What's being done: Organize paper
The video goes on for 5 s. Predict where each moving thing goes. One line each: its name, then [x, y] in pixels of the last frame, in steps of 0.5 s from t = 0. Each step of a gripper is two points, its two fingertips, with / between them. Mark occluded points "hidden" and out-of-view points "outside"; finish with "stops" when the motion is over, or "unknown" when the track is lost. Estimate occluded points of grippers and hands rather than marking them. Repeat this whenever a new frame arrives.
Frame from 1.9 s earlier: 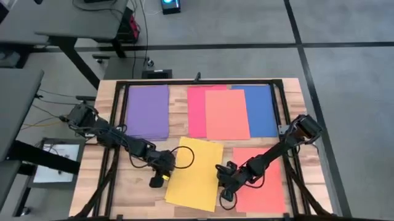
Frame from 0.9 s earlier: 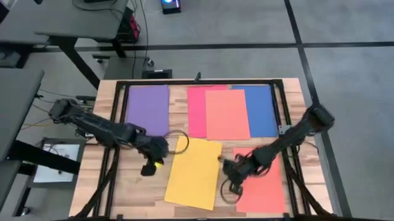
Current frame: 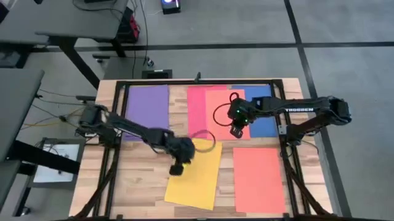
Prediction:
orange paper sheet: [227, 114] [227, 114] [227, 114] [227, 114] [227, 114] [227, 114] [228, 114] [230, 113] [235, 119] [246, 147] [257, 176]
left gripper: [189, 164]/[190, 161] [191, 171]/[193, 169] [193, 171]/[194, 168] [192, 171]/[194, 168] [191, 169]/[193, 162] [181, 159]/[184, 147] [167, 147]/[169, 136] [163, 147]/[165, 136] stops
right gripper: [233, 125]/[231, 123] [233, 126]/[232, 123] [235, 124]/[233, 122] [235, 124]/[233, 122] [235, 126]/[234, 123] [231, 132]/[230, 126] [223, 137]/[222, 130] [222, 136]/[222, 131] [224, 142]/[223, 139] [233, 175]/[233, 173] [242, 208]/[242, 206]

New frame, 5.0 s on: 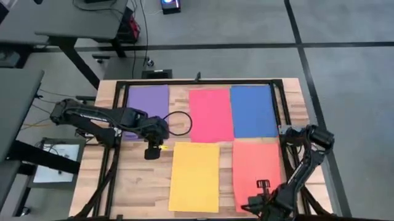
left gripper: [161, 146]/[162, 136] [161, 146]/[162, 136] [161, 146]/[162, 136] [161, 146]/[162, 136] [161, 146]/[162, 136] [161, 146]/[162, 136] [167, 144]/[168, 138] [189, 147]/[189, 145] [222, 160]/[222, 157] [229, 163]/[229, 160] [232, 164]/[233, 162]
right gripper: [242, 208]/[242, 206] [245, 212]/[245, 210] [249, 215]/[249, 213] [250, 216]/[250, 214] [249, 215]/[249, 214] [248, 214]/[248, 213] [255, 206]/[255, 204] [261, 196]/[261, 194] [273, 200]/[273, 197] [277, 199]/[277, 196] [279, 198]/[279, 196]

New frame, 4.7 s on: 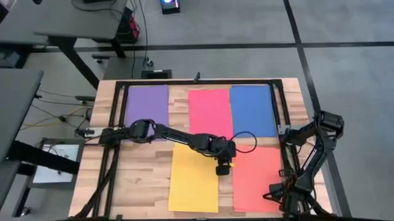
left gripper: [231, 164]/[232, 161] [233, 165]/[233, 162] [233, 165]/[234, 162] [233, 165]/[234, 162] [233, 165]/[234, 162] [229, 178]/[230, 175] [228, 187]/[229, 185] [229, 190]/[230, 187] [229, 190]/[230, 188] [229, 191]/[230, 188] [228, 194]/[229, 192]

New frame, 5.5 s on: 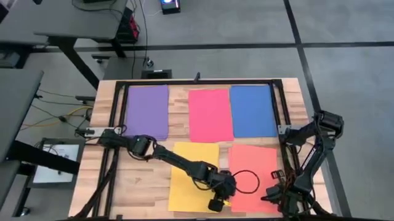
left gripper: [227, 197]/[228, 195] [229, 198]/[230, 195] [229, 198]/[231, 195] [228, 197]/[229, 194] [223, 176]/[224, 172] [222, 181]/[223, 178] [223, 193]/[224, 189] [225, 204]/[227, 198] [227, 212]/[229, 206] [228, 210]/[230, 205] [230, 207]/[231, 205]
right gripper: [278, 200]/[278, 197] [277, 199]/[277, 196] [277, 198]/[277, 195] [278, 197]/[278, 194] [263, 189]/[263, 186] [254, 167]/[253, 162] [251, 156]/[249, 151] [251, 154]/[249, 149] stops

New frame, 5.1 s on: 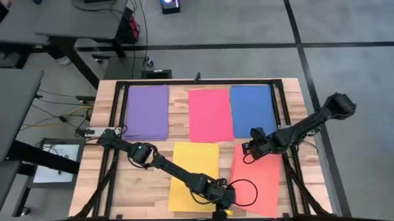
orange paper sheet: [255, 180] [256, 177] [257, 174] [257, 171] [261, 172] stops
orange paper stack: [254, 180] [255, 177] [256, 174] [257, 171] [261, 172] stops
left gripper: [230, 207]/[231, 204] [225, 202]/[226, 199] [220, 196]/[221, 193] [215, 191]/[216, 187] [215, 191]/[216, 187] [211, 181]/[212, 176] [197, 154]/[198, 144] [177, 118]/[177, 114] [163, 108]/[163, 106] [163, 109]/[163, 107] [166, 112]/[166, 110]
right gripper: [248, 153]/[247, 150] [242, 158]/[242, 156] [237, 163]/[236, 161] [231, 168]/[230, 166] [237, 175]/[237, 172] [233, 172]/[233, 168] [223, 149]/[223, 146] [239, 120]/[239, 118] [251, 119]/[251, 117] stops

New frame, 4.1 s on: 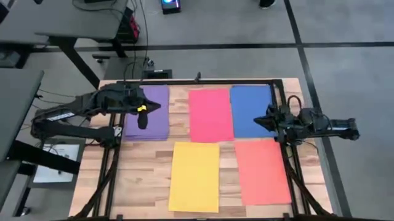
left gripper: [161, 107]/[161, 105] [164, 110]/[164, 108] [167, 113]/[167, 111] [169, 115]/[169, 113] [168, 116]/[168, 114] [168, 121]/[168, 119] [160, 130]/[160, 128] [157, 131]/[157, 129] stops
right gripper: [253, 120]/[253, 118] [251, 121]/[251, 119] [249, 121]/[249, 119] [247, 123]/[247, 121] [247, 129]/[247, 128] [247, 134]/[247, 132] stops

